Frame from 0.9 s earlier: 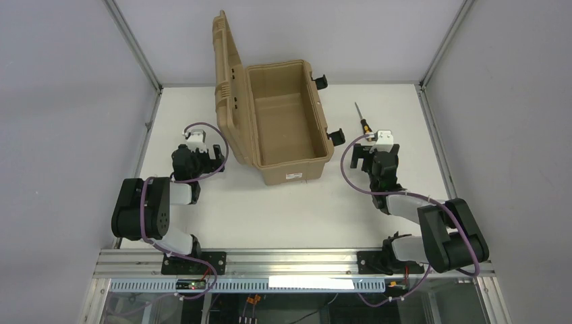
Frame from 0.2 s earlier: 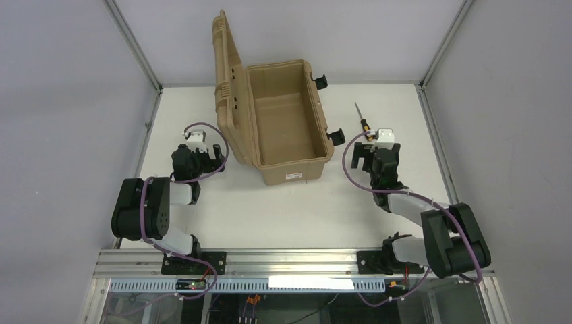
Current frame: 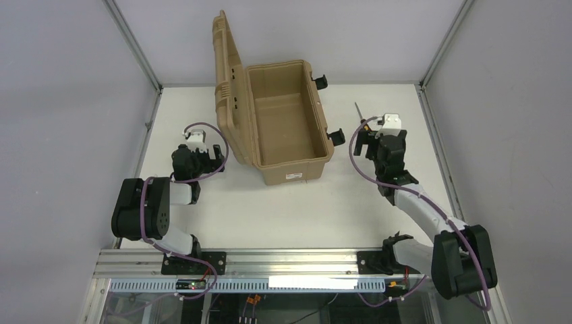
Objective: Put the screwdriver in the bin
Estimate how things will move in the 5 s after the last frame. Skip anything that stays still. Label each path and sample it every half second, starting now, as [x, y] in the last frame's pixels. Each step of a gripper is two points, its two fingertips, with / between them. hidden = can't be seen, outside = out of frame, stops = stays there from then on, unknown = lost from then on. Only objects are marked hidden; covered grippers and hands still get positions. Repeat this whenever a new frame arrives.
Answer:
black and yellow screwdriver: [365, 123] [365, 123] [365, 123] [365, 123] [365, 123] [365, 123] [365, 123] [368, 123] [372, 119] [385, 86] [394, 64]
right gripper: [357, 155]/[369, 158] [365, 133]/[380, 135] [378, 100]/[394, 103] [381, 85]/[399, 87] [374, 83]/[390, 84] [367, 97]/[381, 98] [360, 123]/[372, 123] [365, 129]/[374, 130] [369, 126]/[376, 126] [382, 93]/[388, 93] [391, 73]/[398, 74]

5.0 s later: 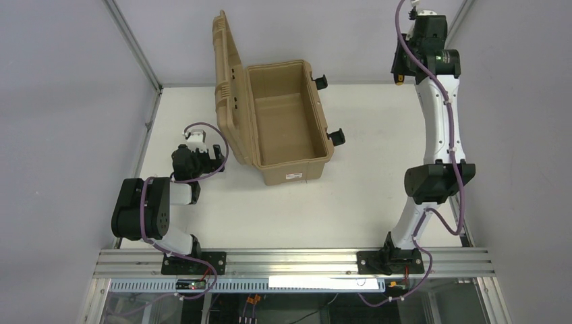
black and yellow screwdriver: [398, 64] [350, 68] [310, 76] [301, 99] [292, 122] [288, 131] stops
right gripper: [394, 73]/[401, 73] [347, 79]/[354, 79] [307, 89]/[314, 89] [298, 110]/[305, 110] [289, 132]/[296, 131] [278, 143]/[290, 142] [272, 128]/[286, 127] [270, 104]/[285, 102] [309, 84]/[325, 84] [356, 79]/[372, 80] [389, 82]/[405, 84]

